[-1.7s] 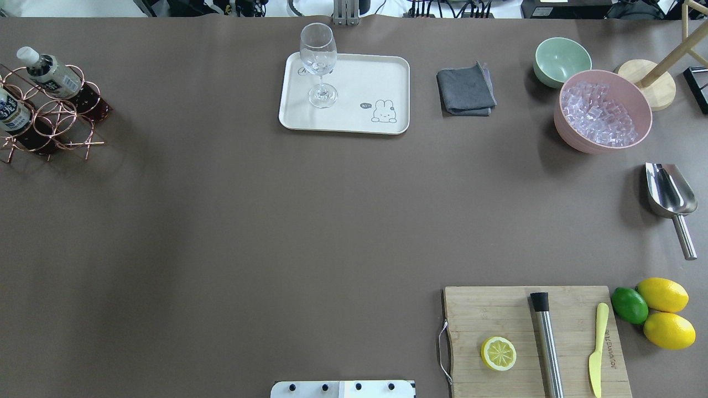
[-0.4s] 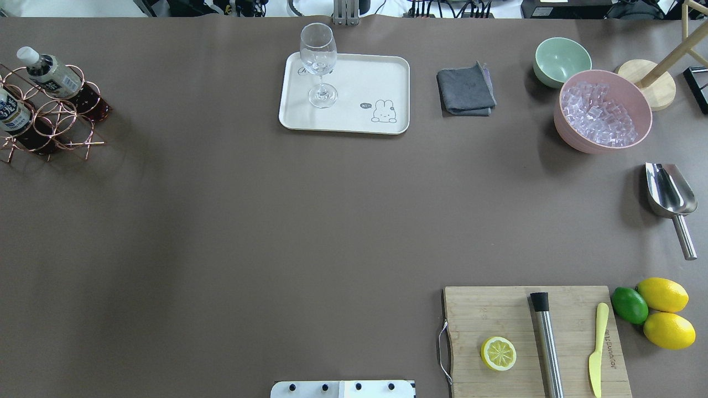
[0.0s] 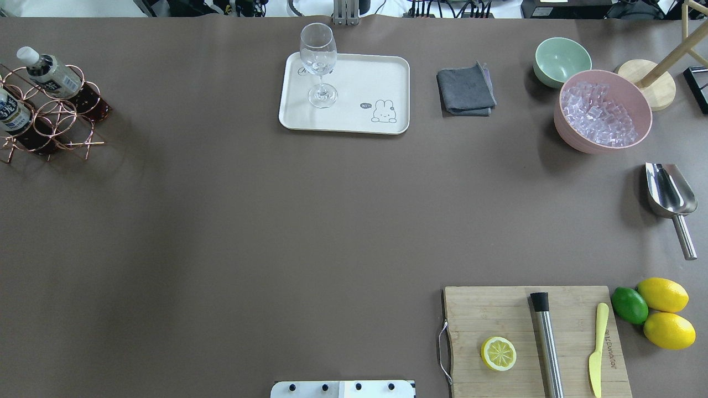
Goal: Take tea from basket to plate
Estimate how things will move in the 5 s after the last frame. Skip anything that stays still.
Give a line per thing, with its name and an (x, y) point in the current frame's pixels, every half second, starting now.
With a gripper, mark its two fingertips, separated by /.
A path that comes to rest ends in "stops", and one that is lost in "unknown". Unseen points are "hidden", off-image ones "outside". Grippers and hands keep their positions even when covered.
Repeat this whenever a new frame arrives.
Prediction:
copper wire basket: (40, 108) (40, 108) (40, 108) (40, 108) (40, 108) (40, 108) (40, 108) (40, 108) (47, 102) (68, 99) (168, 119)
white-capped tea bottle: (66, 86) (66, 86) (66, 86) (66, 86) (66, 86) (66, 86) (66, 86) (67, 86) (81, 71) (113, 60) (219, 82)
white-capped tea bottle: (18, 118) (18, 118) (18, 118) (18, 118) (18, 118) (18, 118) (18, 118) (18, 118) (26, 110) (52, 104) (163, 129)
robot's left gripper: outside outside outside outside outside outside outside outside outside outside/(4, 6) (138, 37)/(139, 50)

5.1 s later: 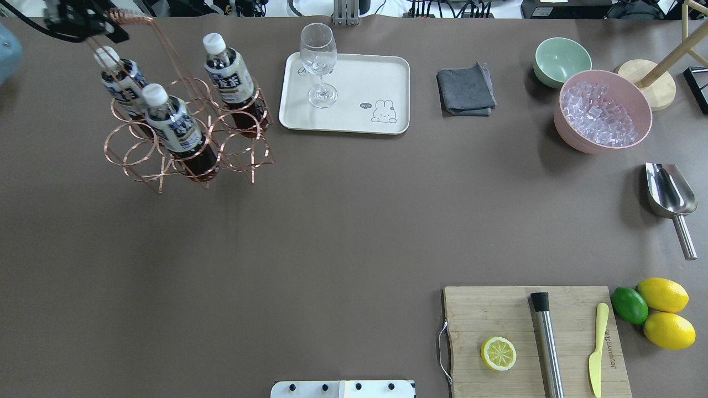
copper wire basket: (186, 124) (283, 171) (329, 200) (334, 209) (336, 214) stops
white-capped tea bottle: (237, 87) (329, 134) (378, 168) (384, 180) (386, 189) stops
white-capped tea bottle: (183, 135) (280, 184) (326, 215) (332, 225) (334, 232) stops
white-capped tea bottle: (131, 94) (231, 146) (282, 170) (289, 178) (292, 186) stops
robot's left gripper: (164, 47)/(164, 60) (276, 104)/(277, 117) (320, 136)/(321, 150) (337, 155)/(337, 168) (337, 160)/(337, 174) (334, 163)/(334, 176) (334, 163)/(334, 176) (331, 163)/(331, 177) (331, 163)/(331, 177) stops
robot's right gripper: outside outside outside (632, 98)/(661, 86) (521, 92)/(552, 81) (439, 92)/(473, 77) (408, 139)/(443, 116) (386, 172)/(422, 143) (375, 181)/(411, 151) (365, 180)/(400, 151) (365, 171)/(386, 153)

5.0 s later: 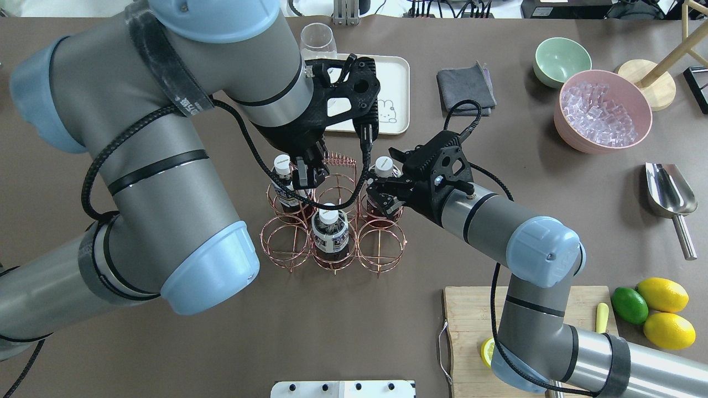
copper wire basket: (333, 218) (333, 217) (335, 215) (336, 214) (336, 214) (335, 210) (331, 195) (315, 163) (283, 139) (235, 118) (115, 93)
white-capped tea bottle: (382, 192) (382, 190) (392, 155) (419, 106) (448, 60) (449, 46) (430, 42) (391, 54) (383, 65) (382, 70) (381, 71)
white-capped tea bottle: (331, 235) (331, 234) (334, 233) (335, 232) (335, 232) (332, 229) (327, 214) (312, 181) (280, 156) (230, 134) (98, 103)
white-capped tea bottle: (289, 188) (288, 188) (288, 188) (289, 188) (289, 188) (288, 186) (284, 172) (267, 141) (230, 121) (181, 98) (64, 63)
robot's left gripper: (326, 164)/(326, 177) (326, 163)/(326, 177) (326, 163)/(326, 177) (326, 163)/(327, 177) (326, 163)/(327, 177) (320, 151)/(320, 165) (304, 124)/(305, 137) (261, 76)/(263, 90) (175, 27)/(177, 40) outside/(67, 3) outside
robot's right gripper: (364, 173)/(389, 152) (365, 161)/(379, 149) (376, 113)/(391, 101) (402, 48)/(418, 36) (445, 7)/outside outside (391, 3)/outside (373, 27)/(386, 20) (368, 36)/(382, 30) (358, 41)/(395, 25) (377, 35)/(415, 17)

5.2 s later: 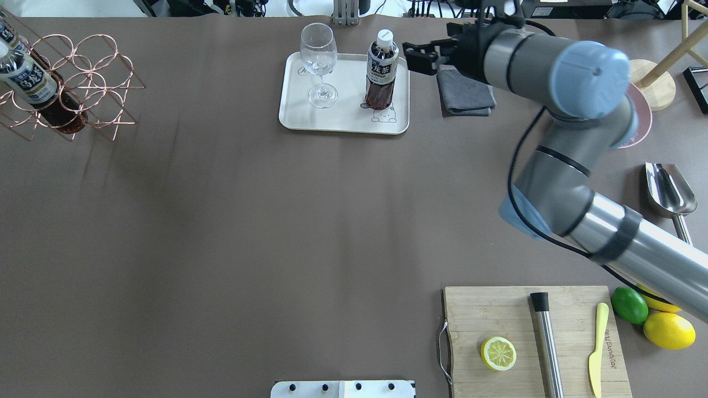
copper wire basket: (61, 82) (52, 101) (46, 96) (46, 99) (46, 101) (46, 108) stops
white-capped tea bottle: (39, 88) (25, 105) (20, 103) (18, 105) (17, 107) (16, 116) (16, 123) stops
white-capped tea bottle: (11, 46) (4, 67) (0, 71) (0, 75) (0, 78) (0, 85) stops
robot's right gripper: (404, 47)/(445, 29) (513, 111)/(551, 98) (651, 147)/(692, 139) outside outside outside outside stops

